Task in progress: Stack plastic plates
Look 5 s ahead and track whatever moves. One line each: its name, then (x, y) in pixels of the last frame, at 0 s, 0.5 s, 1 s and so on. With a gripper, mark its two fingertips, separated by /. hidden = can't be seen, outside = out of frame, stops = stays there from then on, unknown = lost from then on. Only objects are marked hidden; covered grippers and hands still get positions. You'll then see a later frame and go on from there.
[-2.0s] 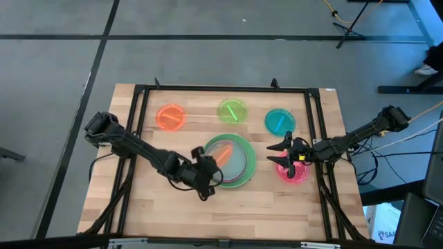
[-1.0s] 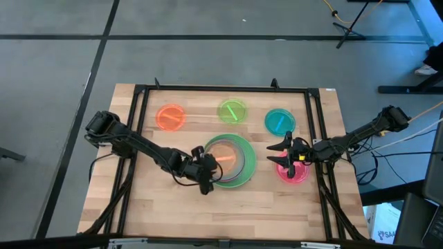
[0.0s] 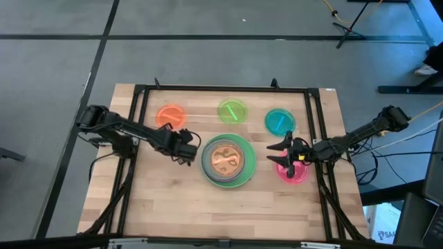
bright orange plastic plate: (170, 118) (171, 117) (172, 117) (179, 119) (206, 131) (224, 149) (225, 155) stops
robot's left gripper: (179, 139)/(181, 143) (172, 130)/(173, 134) (171, 129)/(172, 131) (180, 132)/(180, 132) (203, 143)/(203, 143) (218, 160)/(218, 161) (220, 167)/(220, 167) (220, 165)/(220, 171) (224, 168)/(223, 173) (215, 149)/(215, 154) (217, 124)/(219, 129)
robot's right gripper: (267, 156)/(267, 148) (267, 153)/(268, 145) (267, 152)/(268, 144) (267, 152)/(268, 144) (267, 152)/(268, 144) (267, 152)/(268, 144) (267, 152)/(268, 144) (267, 152)/(268, 144) (268, 145)/(270, 137) (261, 125)/(266, 119) (250, 109)/(255, 106)

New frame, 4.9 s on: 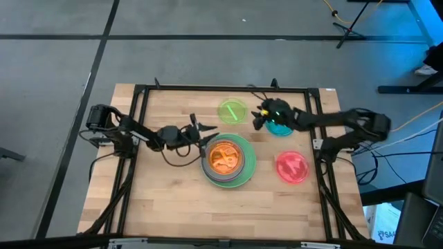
lime green plastic plate: (232, 111) (232, 111) (232, 112) (234, 116) (226, 119) (224, 145) (224, 154) (224, 159) stops
teal plastic plate: (280, 122) (280, 122) (280, 122) (280, 122) (280, 122) (280, 122) (280, 122) (280, 122) (280, 122) (276, 122) (268, 121)
robot's left gripper: (218, 128)/(219, 133) (208, 122)/(209, 126) (204, 116)/(205, 121) (204, 117)/(206, 122) (204, 118)/(206, 123) (200, 112)/(203, 116) (200, 111)/(203, 116) (203, 116)/(205, 120) stops
robot's right gripper: (252, 111)/(258, 107) (243, 111)/(248, 109) (244, 111)/(246, 111) (245, 107)/(245, 107) (238, 109)/(238, 109) (233, 131)/(233, 131) (230, 141)/(231, 141) (241, 139)/(244, 132) (268, 134)/(273, 128) (269, 131)/(272, 128) (269, 130)/(270, 129)

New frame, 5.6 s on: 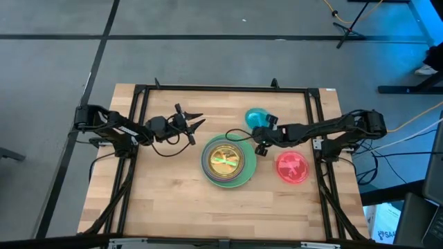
teal plastic plate: (259, 120) (235, 134) (226, 152) (226, 155) stops
pink plastic plate: (292, 167) (292, 167) (292, 167) (292, 167) (292, 167) (292, 167) (292, 167) (292, 167) (289, 165) (282, 162) (276, 163)
robot's right gripper: (257, 132)/(257, 132) (239, 147)/(239, 147) (233, 166)/(233, 166) (233, 168)/(233, 165) (244, 167)/(243, 160) (280, 152)/(281, 147) (286, 152)/(288, 148) (287, 156)/(290, 150) (287, 154)/(288, 152) (285, 148)/(285, 148) (282, 148)/(282, 148)

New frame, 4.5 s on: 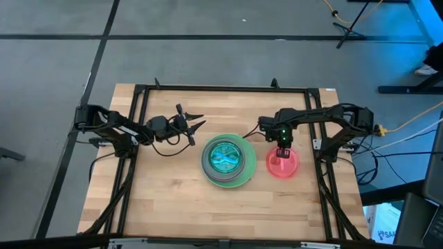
pink plastic plate: (282, 162) (276, 163) (268, 162) (252, 158) (230, 153) (229, 154) (227, 156) stops
robot's left gripper: (204, 116)/(206, 121) (204, 116)/(206, 120) (204, 116)/(206, 120) (204, 116)/(206, 120) (204, 116)/(206, 120) (204, 116)/(206, 121) (204, 116)/(206, 120) (201, 117)/(203, 122) (186, 118)/(187, 121) (181, 129)/(181, 130) (174, 129)/(174, 130)
robot's right gripper: (285, 148)/(285, 148) (282, 148)/(282, 148) (276, 150)/(276, 150) (262, 144)/(262, 144) (242, 140)/(242, 140) (237, 144)/(237, 143) (241, 141)/(242, 135) (248, 126)/(249, 120) (260, 121)/(261, 117) (270, 119)/(270, 119) (279, 117)/(279, 117)

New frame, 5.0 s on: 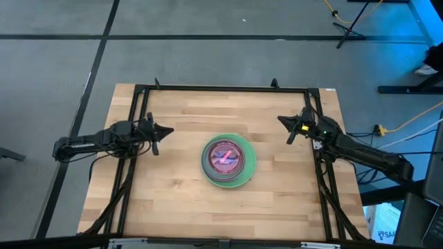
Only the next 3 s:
robot's right gripper: (279, 117)/(279, 117) (279, 124)/(279, 124) (276, 135)/(276, 135) stops

